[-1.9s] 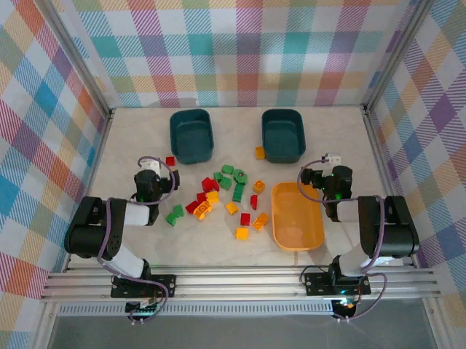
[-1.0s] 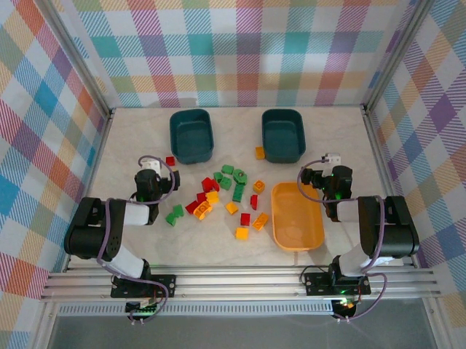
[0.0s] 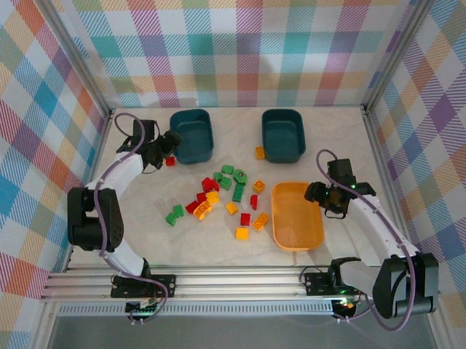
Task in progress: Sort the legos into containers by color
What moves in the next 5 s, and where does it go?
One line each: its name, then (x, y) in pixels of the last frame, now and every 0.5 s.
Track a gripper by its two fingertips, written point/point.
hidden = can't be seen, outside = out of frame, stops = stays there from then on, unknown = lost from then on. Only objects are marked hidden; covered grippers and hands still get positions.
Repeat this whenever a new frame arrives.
orange container: (297, 216) (294, 209) (277, 173) (251, 139) (235, 131) (235, 138) stops
dark teal container: (283, 136) (283, 136) (283, 136) (283, 136) (283, 136) (284, 136) (288, 135) (294, 133) stops
robot's left gripper: (165, 157)/(178, 142) (166, 156)/(180, 143) (166, 155)/(182, 142) (170, 157)/(185, 145) (174, 166)/(188, 154) (174, 167)/(188, 155) (174, 170)/(188, 157) (175, 170)/(190, 158) (178, 172)/(193, 160) (179, 172)/(194, 160) (173, 172)/(189, 160)
robot's right gripper: (310, 195)/(326, 202) (316, 207)/(317, 207) (314, 180)/(314, 180) (265, 122)/(265, 122) (253, 125)/(254, 125) (248, 128)/(257, 130) (258, 131)/(268, 133) (267, 137)/(269, 137) (255, 141)/(263, 142) (257, 142)/(268, 142) (264, 150)/(270, 151)

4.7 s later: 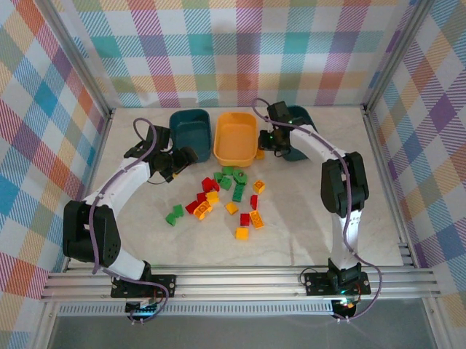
dark teal container: (297, 133) (297, 133) (297, 133) (297, 133) (296, 133) (293, 134) (290, 134) (286, 134) (280, 136) (275, 137) (274, 137)
yellow lego brick: (260, 153) (261, 153) (261, 154) (262, 155) (279, 139) (290, 132) (290, 137) (291, 142) (284, 145) (278, 147) (277, 147)
robot's left gripper: (179, 172)/(194, 160) (172, 172)/(187, 161) (172, 174)/(187, 162) (171, 173)/(187, 162) (166, 150)/(181, 138) (156, 142)/(171, 134) (160, 151)/(174, 147) (177, 151)/(189, 149) (177, 153)/(189, 152) (166, 146)/(184, 145) (147, 168)/(160, 159)
robot's right gripper: (262, 145)/(267, 145) (261, 153)/(269, 154) (255, 152)/(267, 152) (259, 152)/(264, 152) (272, 127)/(277, 127) (289, 130)/(303, 132) (310, 133)/(324, 135) (302, 148)/(306, 148) (296, 146)/(300, 147) (287, 151)/(292, 152) (288, 146)/(300, 151)

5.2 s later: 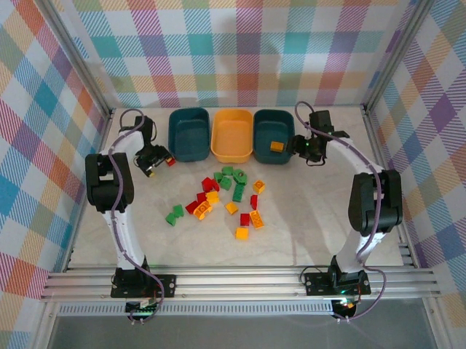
small red lego brick: (170, 161) (170, 161) (166, 167) (162, 170) (159, 170) (158, 158) (163, 129) (182, 139) (197, 147) stops
robot's left gripper: (154, 173)/(167, 162) (158, 172)/(167, 162) (147, 174)/(157, 166) (155, 179)/(167, 169) (157, 178)/(166, 170) (154, 168)/(158, 166) (161, 132)/(165, 129) (189, 141)/(196, 138) (191, 140)/(204, 134) (199, 152)/(209, 147) (196, 147)/(209, 141)
robot's right gripper: (290, 149)/(303, 153) (290, 152)/(303, 156) (290, 149)/(304, 153) (290, 148)/(304, 153) (292, 152)/(305, 157) (291, 154)/(305, 158) (288, 157)/(302, 161) (248, 169)/(262, 167) (236, 174)/(249, 169) (236, 178)/(244, 175) (238, 172)/(245, 168)

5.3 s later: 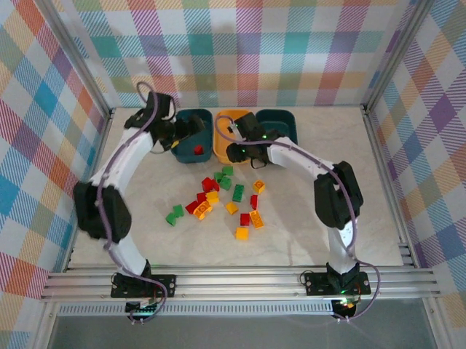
square yellow lego brick: (258, 187) (258, 187) (258, 187) (258, 187) hidden hidden hidden hidden hidden (279, 136) (279, 136)
robot's left gripper: (179, 141)/(200, 130) (168, 186)/(188, 172) (186, 192)/(207, 180) (195, 197)/(217, 188) (188, 197)/(211, 188) (188, 195)/(211, 188) (196, 186)/(219, 181) (194, 180)/(212, 179) (199, 182)/(208, 182) (199, 172)/(204, 171) (187, 127)/(192, 125)
robot's right gripper: (233, 153)/(240, 151) (230, 139)/(243, 137) (242, 166)/(257, 161) (255, 197)/(269, 192) (253, 190)/(265, 187) (254, 183)/(260, 181) (262, 139)/(269, 139) (271, 133)/(284, 135) (282, 143)/(296, 146) (288, 154)/(302, 156) (293, 183)/(315, 189)

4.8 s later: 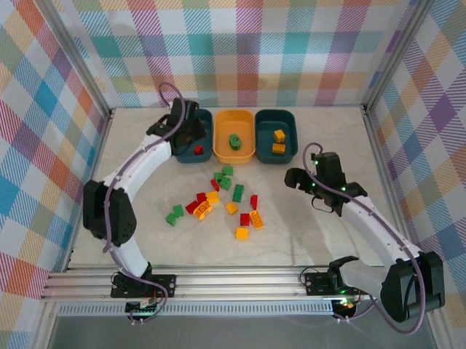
large red lego brick: hidden (190, 133) (193, 136) (196, 139) stops
green lego brick: (226, 183) (226, 183) (226, 183) (226, 184) (227, 184) (231, 187) (234, 185) hidden (234, 145) (232, 152) (232, 153)
robot's left gripper: (193, 131)/(198, 129) (185, 130)/(193, 126) (172, 151)/(188, 140) (160, 202)/(176, 187) (159, 203)/(176, 188) (162, 204)/(179, 189) (163, 204)/(180, 189) (160, 204)/(179, 188) (154, 220)/(173, 201) (161, 238)/(174, 219) (163, 235)/(175, 217)
robot's right gripper: (290, 176)/(311, 181) (288, 186)/(309, 191) (257, 187)/(270, 187) (219, 179)/(233, 177) (220, 178)/(231, 177) (224, 181)/(235, 180) (228, 179)/(235, 177) (231, 140)/(238, 140) (230, 132)/(244, 131) (235, 141)/(251, 139) (242, 162)/(259, 161)

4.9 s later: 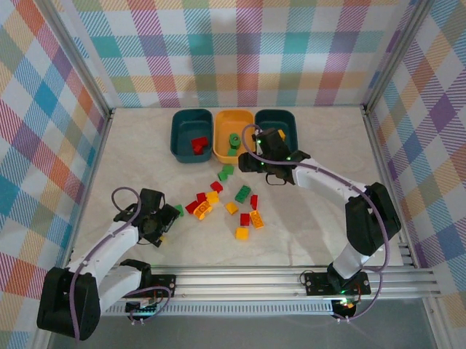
green lego brick: hidden hidden hidden hidden hidden hidden (165, 220) hidden hidden (245, 132) (243, 132)
green lego brick: (178, 211) (178, 210) (178, 198) (177, 188) (176, 186) (176, 186) (176, 186) (176, 186) (176, 186) (176, 186) hidden
robot's left gripper: (163, 235)/(175, 217) (163, 235)/(176, 218) (163, 235)/(177, 219) (162, 234)/(173, 223) (161, 235)/(174, 219) (160, 230)/(172, 215) (162, 226)/(168, 218) (190, 152)/(196, 145) (229, 122)/(235, 118) (224, 132)/(240, 123) (184, 194)/(202, 183)
robot's right gripper: (242, 162)/(258, 160) (243, 167)/(259, 166) (243, 167)/(259, 166) (244, 169)/(260, 168) (244, 169)/(259, 168) (244, 172)/(260, 171) (245, 171)/(261, 170) (257, 171)/(273, 171) (270, 176)/(287, 177) (257, 183)/(275, 183) (247, 196)/(260, 195)

